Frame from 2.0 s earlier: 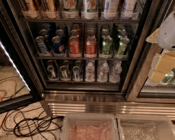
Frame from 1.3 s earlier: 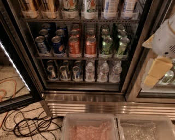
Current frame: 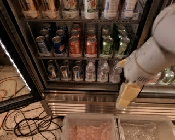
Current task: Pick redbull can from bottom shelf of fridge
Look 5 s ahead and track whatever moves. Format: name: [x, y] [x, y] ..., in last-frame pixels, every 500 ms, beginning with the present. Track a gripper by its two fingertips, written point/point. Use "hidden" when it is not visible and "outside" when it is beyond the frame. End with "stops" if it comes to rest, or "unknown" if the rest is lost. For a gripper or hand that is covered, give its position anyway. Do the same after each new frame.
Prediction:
robot gripper: [119, 108]/[117, 65] [112, 118]/[110, 75] [105, 127]/[103, 86] [98, 133]/[97, 95] [90, 130]/[94, 98] [89, 131]/[95, 99] [82, 129]/[91, 99] [76, 121]/[86, 95] [70, 113]/[81, 91] [68, 113]/[81, 91] [61, 110]/[75, 91]

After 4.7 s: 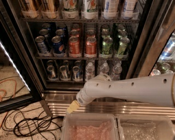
robot gripper: [66, 113]/[80, 92] [59, 109]/[72, 90] [55, 107]/[69, 89] [52, 107]/[67, 88] [47, 99]/[62, 83] [46, 91]/[60, 77] [44, 85]/[58, 74] [44, 82]/[58, 71] [44, 79]/[58, 70] [44, 78]/[58, 70] [45, 76]/[58, 70]

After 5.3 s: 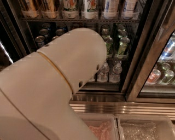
robot gripper: [45, 76]/[59, 69] [46, 75]/[58, 70] [48, 75]/[57, 71] [49, 75]/[56, 71] [49, 74]/[56, 71] [49, 73]/[56, 70] [49, 72]/[56, 69] [50, 72]/[56, 69] [50, 73]/[57, 70] [51, 77]/[58, 73] [53, 80]/[58, 76]

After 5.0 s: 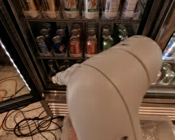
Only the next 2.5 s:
silver and blue Red Bull can: hidden [56, 83] [56, 88] [61, 92] [67, 96] [76, 111]
robot gripper: [53, 80]/[58, 76] [52, 84]/[57, 80] [53, 91]/[58, 86] [57, 95]/[62, 90] [64, 99]/[68, 93] [73, 113]/[77, 108]

